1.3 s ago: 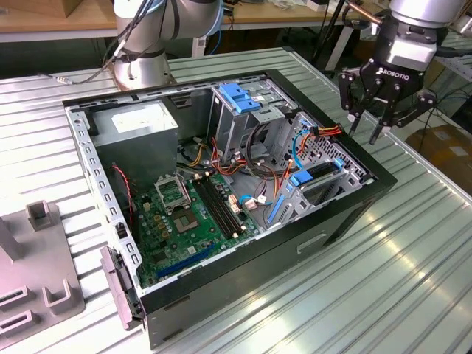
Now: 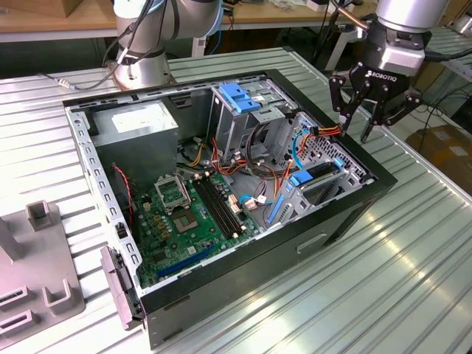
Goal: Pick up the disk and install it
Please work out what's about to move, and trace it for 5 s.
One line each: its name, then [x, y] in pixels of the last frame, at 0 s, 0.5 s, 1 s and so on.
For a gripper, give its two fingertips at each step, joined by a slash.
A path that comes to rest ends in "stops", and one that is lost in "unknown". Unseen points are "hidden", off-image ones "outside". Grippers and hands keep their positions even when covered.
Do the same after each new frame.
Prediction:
gripper: [344, 130]/[363, 135] [344, 129]/[362, 133] [344, 129]/[362, 133] [344, 130]/[362, 132] [341, 128]/[358, 129] [338, 126]/[355, 127] [335, 126]/[352, 127] [334, 127]/[350, 127] [331, 124]/[347, 124] [332, 125]/[348, 125] [344, 124]/[348, 124]

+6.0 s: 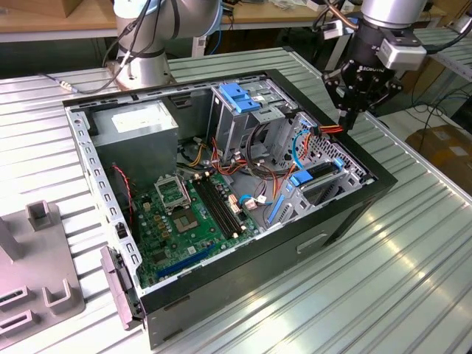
black SATA power connector with red and orange wires: [344, 128] [344, 128] [344, 128] [340, 131] [336, 133] [335, 134] [334, 135] [333, 136] [332, 136] stops
gripper: [345, 124]/[349, 124] [345, 124]/[349, 124] [344, 125]/[348, 125] [339, 127]/[343, 127] [337, 128]/[341, 128] [337, 129]/[340, 129] [336, 130]/[339, 130] [335, 130]/[338, 131] [334, 131]/[338, 132] stops

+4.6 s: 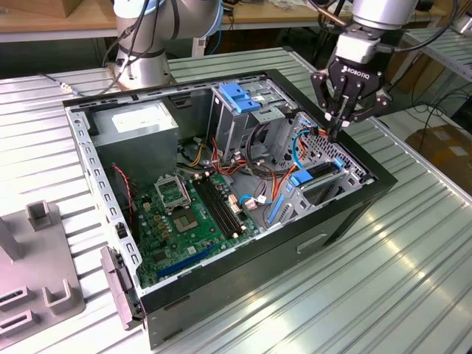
black SATA power connector with red and orange wires: [331, 137] [330, 138] [329, 140] [327, 141] [325, 142] [322, 144] [320, 146] [322, 150] [323, 153] stops
gripper: [333, 132]/[336, 134] [333, 133]/[336, 135] [333, 135]/[336, 137] [331, 137]/[334, 139] [328, 138]/[331, 140] [325, 140]/[328, 142] [323, 141]/[326, 143] [326, 146]/[329, 148] [329, 150]/[332, 152] stops

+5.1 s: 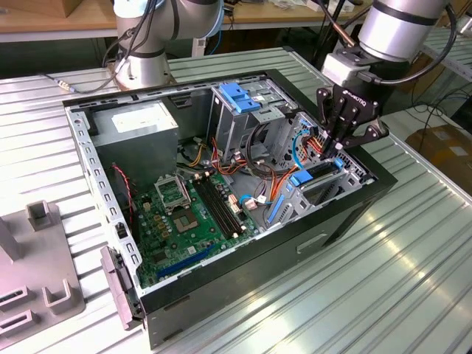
gripper: [329, 151]/[331, 153] [329, 153]/[332, 156] [330, 155]/[333, 158] [329, 156]/[332, 159] [330, 156]/[333, 158] [329, 156]/[332, 159] [329, 157]/[332, 159] [329, 158]/[331, 160] stops

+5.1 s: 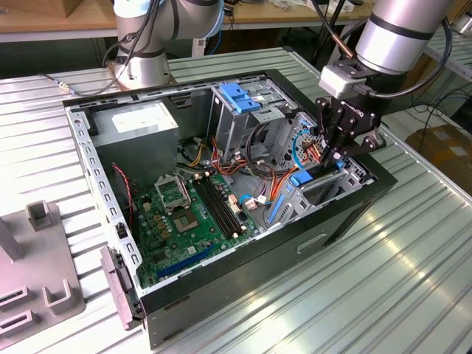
gripper: [327, 161]/[329, 163] [324, 158]/[332, 165] [326, 154]/[334, 162] [329, 155]/[334, 159] [331, 157]/[331, 157] [331, 157]/[331, 157] [331, 157]/[331, 157] [332, 155]/[333, 155] [340, 142]/[341, 143] [340, 142]/[340, 142] [336, 141]/[336, 141]

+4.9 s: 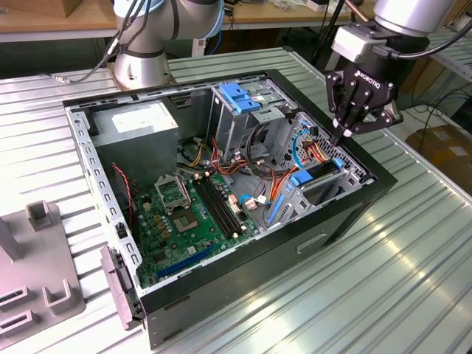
gripper: [338, 142]/[338, 142] [327, 132]/[327, 132] [325, 126]/[325, 126] [319, 122]/[321, 124] [316, 121]/[321, 126] [313, 121]/[321, 128] [311, 122]/[319, 129] [310, 124]/[318, 131] [313, 129]/[315, 131] [313, 130]/[315, 132] [317, 138]/[320, 140]

